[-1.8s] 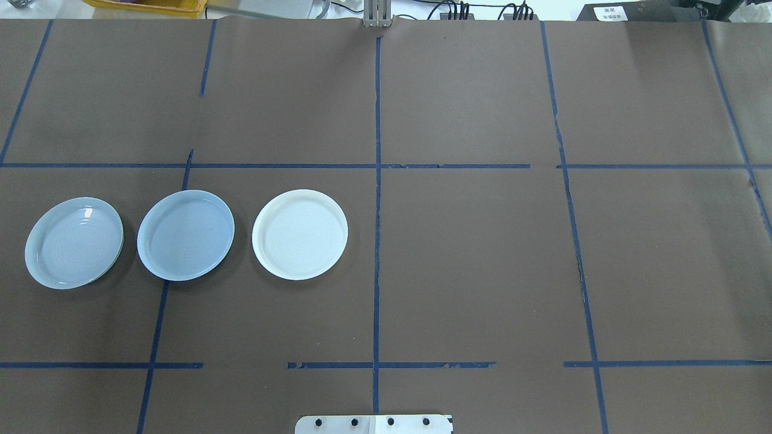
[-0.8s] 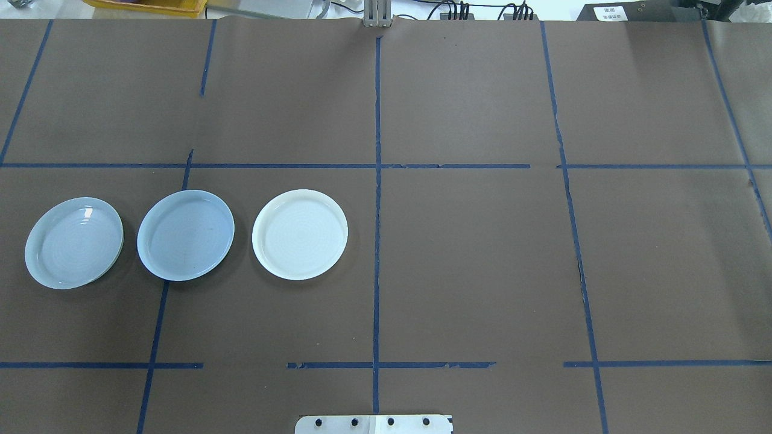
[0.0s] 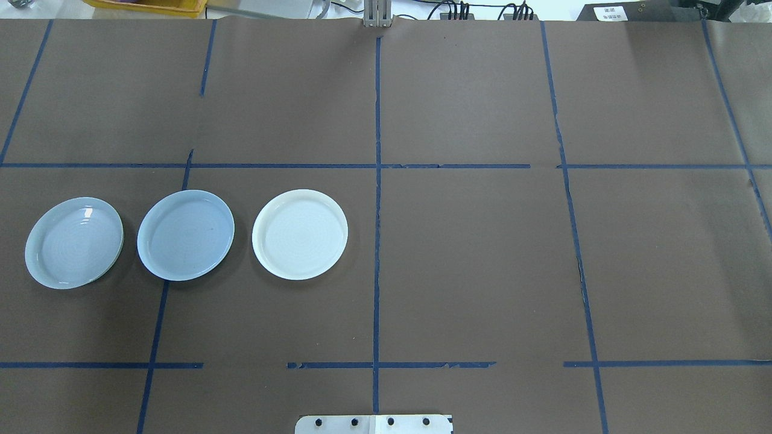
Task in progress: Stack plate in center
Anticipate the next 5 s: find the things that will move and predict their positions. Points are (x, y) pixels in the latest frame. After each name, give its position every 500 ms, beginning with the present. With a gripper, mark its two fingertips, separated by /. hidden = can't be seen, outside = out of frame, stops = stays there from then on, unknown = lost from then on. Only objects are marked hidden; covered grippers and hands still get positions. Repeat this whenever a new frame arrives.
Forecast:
light blue plate: (74, 242) (74, 242) (74, 242) (74, 242) (74, 242) (74, 242) (76, 239) (71, 236) (53, 223) (61, 190) (113, 192)
gripper: outside outside (41, 221)/(1, 234) (45, 228)/(8, 233) (48, 234)/(21, 237) (45, 235)/(29, 237) (42, 235)/(33, 237) (33, 231)/(25, 233) outside (25, 176)/(18, 178) (68, 196)/(61, 198)

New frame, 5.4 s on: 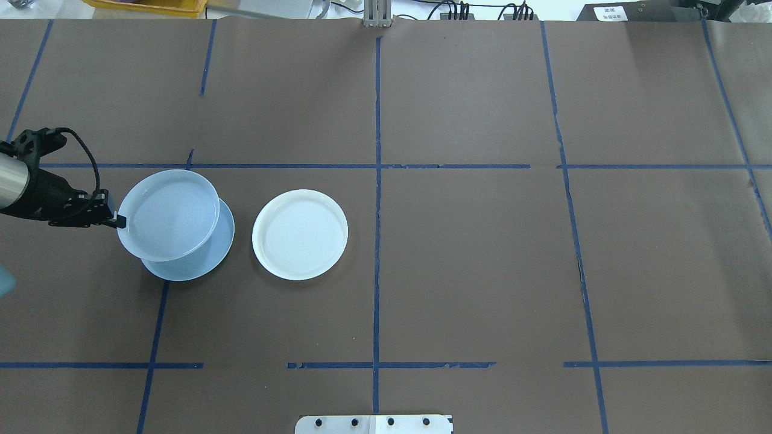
light blue plate: (169, 215) (185, 232) stops
white plate: (299, 234) (299, 234) (299, 234) (299, 234) (299, 234) (299, 234) (299, 234) (303, 237) (301, 235) (286, 226) (218, 214)
gripper: (125, 223)/(119, 225) (140, 230)/(130, 234) (153, 226)/(127, 236) (198, 225)/(154, 239) (260, 230)/(213, 243) (282, 235)/(237, 248) (278, 243)/(247, 252) (270, 247)/(257, 252) (261, 244)/(256, 247) (242, 234)/(236, 237) (174, 216)/(167, 218)

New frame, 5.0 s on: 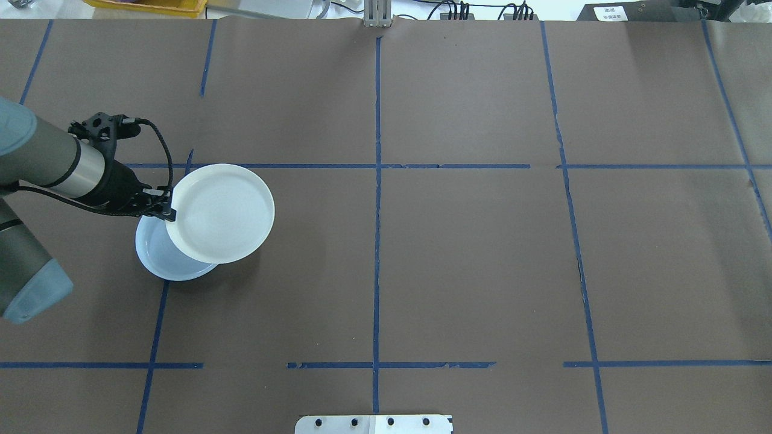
white plate: (220, 213) (175, 221) (183, 234) stops
gripper: (176, 216)/(169, 218) (129, 218)/(123, 220) (129, 222)/(124, 225) (135, 219)/(129, 223) (74, 172)/(69, 177) outside outside outside outside outside outside

